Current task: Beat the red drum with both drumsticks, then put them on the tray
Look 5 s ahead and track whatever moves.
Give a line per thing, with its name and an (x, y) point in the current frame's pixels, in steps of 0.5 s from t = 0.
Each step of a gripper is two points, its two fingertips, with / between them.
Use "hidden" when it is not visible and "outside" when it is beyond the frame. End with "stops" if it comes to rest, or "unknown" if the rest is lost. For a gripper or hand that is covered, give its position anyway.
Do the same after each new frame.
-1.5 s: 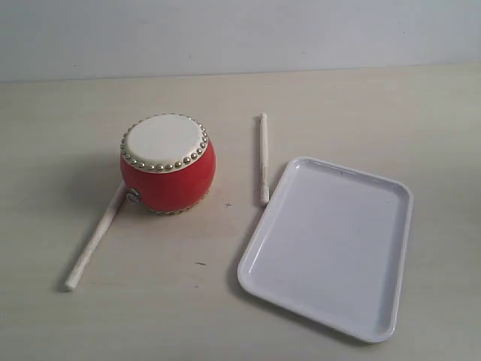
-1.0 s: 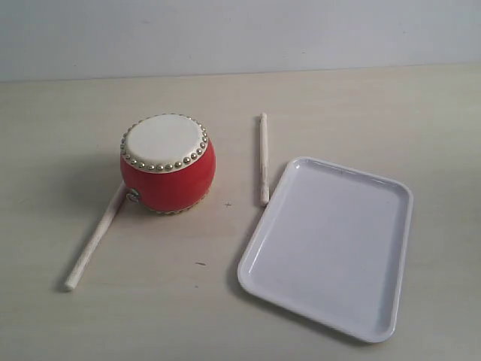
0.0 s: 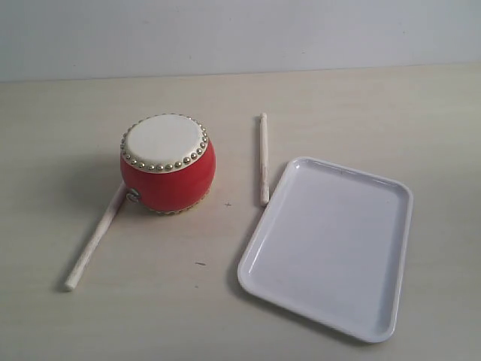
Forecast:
robot's left gripper: outside outside outside outside (54, 236)/(77, 237) (61, 227)/(94, 233) (66, 241)/(99, 246) (77, 244)/(110, 250) (71, 252)/(105, 257) (71, 256)/(105, 261) (71, 259)/(105, 264)

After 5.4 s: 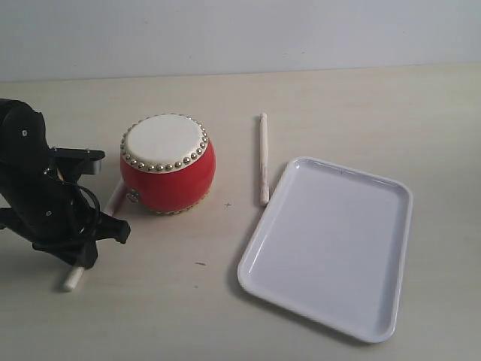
wooden drumstick: (98, 228) (92, 187) (34, 141) (0, 172) (1, 168) (1, 165) (1, 162) stops
robot's left gripper: (81, 260)/(94, 262) (73, 228)/(87, 230) (24, 202)/(40, 203) outside/(8, 184) outside/(9, 173) outside/(9, 164) outside/(10, 163) stops
robot's right gripper: outside outside outside outside outside (474, 142)/(474, 142) (326, 109)/(327, 109) (267, 126)/(267, 126) (235, 123)/(235, 123) (246, 129)/(255, 129) (249, 154)/(272, 152)

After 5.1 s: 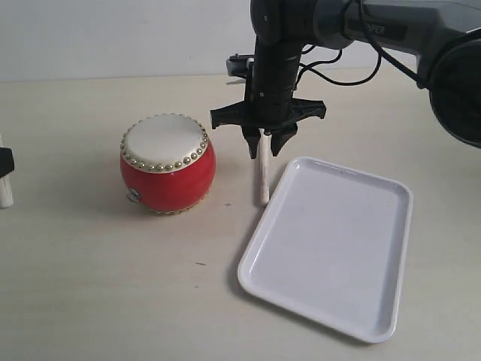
wooden drumstick: (1, 158) (1, 157) (1, 156) (1, 156) (1, 151) (0, 144) (52, 137) (68, 195) (67, 187) (68, 185) (77, 209)
wooden drumstick: (264, 159) (264, 159) (264, 159) (264, 159) (262, 140) (259, 116) (260, 44) (243, 121) (233, 164) (225, 165) (218, 128)
robot's left gripper: outside/(11, 159) outside/(11, 159) outside/(12, 157) outside/(12, 157) outside/(12, 157) outside/(12, 158) (21, 188)/(36, 193) (35, 244)/(48, 250) (35, 242)/(49, 248) (25, 220)/(38, 226) (51, 266)/(62, 272)
robot's right gripper: (251, 155)/(274, 153) (248, 165)/(271, 165) (250, 172)/(273, 172) (250, 175)/(273, 175) (251, 180)/(273, 179) (255, 168)/(266, 168) (276, 68)/(289, 66) (261, 163)/(274, 157) (236, 209)/(248, 201) (248, 245)/(259, 237) (235, 165)/(248, 157)

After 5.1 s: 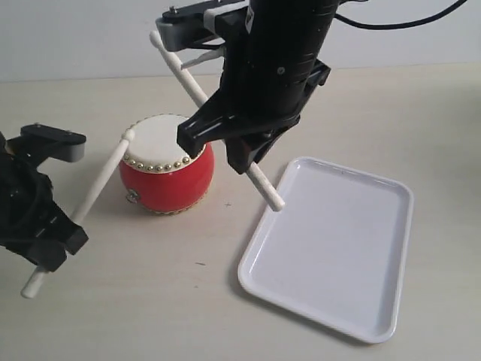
wooden drumstick: (79, 214) (79, 216) (79, 218) (45, 158) (50, 173) hidden hidden (107, 232) (63, 176) (14, 150) (61, 152)
wooden drumstick: (217, 121) (212, 115) (207, 110) (212, 179) (211, 142) (219, 158) (222, 163) (223, 95) (213, 152) (239, 180) (323, 150)
robot's left gripper: (48, 259)/(60, 265) outside/(10, 209) (54, 285)/(65, 291) (4, 212)/(17, 220) (27, 237)/(39, 245) (20, 230)/(32, 238) outside/(13, 227) (83, 290)/(94, 293) (47, 245)/(58, 251) (6, 232)/(18, 240) (63, 224)/(74, 229)
robot's right gripper: (236, 169)/(248, 162) (242, 249)/(253, 241) (223, 139)/(236, 131) (227, 236)/(238, 229) (219, 177)/(231, 170) (232, 205)/(242, 197) (231, 204)/(241, 196) (232, 124)/(245, 116) (236, 217)/(245, 208) (237, 211)/(246, 202) (334, 232)/(347, 229)

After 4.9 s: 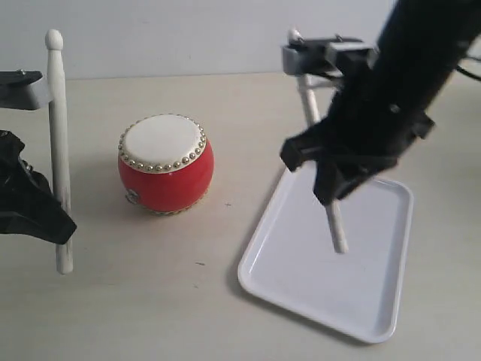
wooden drumstick: (59, 152) (67, 151) (76, 150) (81, 149) (81, 146) (162, 150) (252, 159) (286, 179) (321, 199) (324, 210) (321, 226)
wooden drumstick: (318, 141) (341, 186) (365, 232) (379, 259) stops
robot's left gripper: (56, 230)/(68, 235) (71, 222)/(82, 228) (77, 234)/(88, 241) (78, 228)/(89, 234) (79, 224)/(90, 231) (115, 215)/(126, 222) (240, 225)/(251, 231) (304, 250)/(316, 257) (300, 258)/(312, 265) (296, 264)/(307, 271) (292, 267)/(306, 276)
robot's right gripper: (314, 193)/(327, 189) (357, 274)/(371, 278) (368, 281)/(382, 286) (365, 283)/(378, 289) (358, 277)/(383, 287) (386, 206)/(403, 210) outside outside outside outside outside

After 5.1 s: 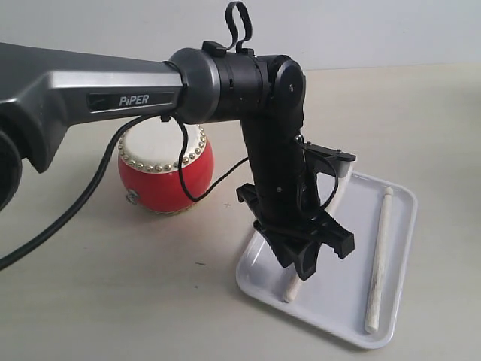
wooden drumstick: (320, 229) (340, 246) stops
robot's left gripper: (289, 265)/(309, 278) (290, 250)/(293, 252) (287, 141)/(287, 142) (95, 139)/(95, 139) (28, 110)/(28, 111) outside outside outside outside stops

